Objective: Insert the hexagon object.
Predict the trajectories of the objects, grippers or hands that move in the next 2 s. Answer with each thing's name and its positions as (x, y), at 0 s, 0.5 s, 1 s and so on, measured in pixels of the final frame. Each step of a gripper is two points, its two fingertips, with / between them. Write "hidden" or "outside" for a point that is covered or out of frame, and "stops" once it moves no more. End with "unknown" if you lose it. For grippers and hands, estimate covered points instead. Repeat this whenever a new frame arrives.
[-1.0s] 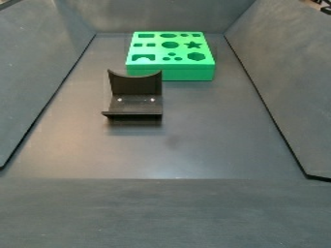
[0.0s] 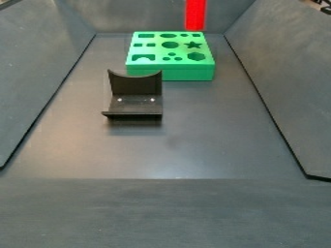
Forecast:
red hexagonal peg: (195, 7) (197, 29) (200, 37) (200, 37) (197, 46)
robot gripper: outside (186, 24)/(209, 24) (190, 33)/(212, 33) (189, 33)/(211, 33) (187, 41)/(208, 41)

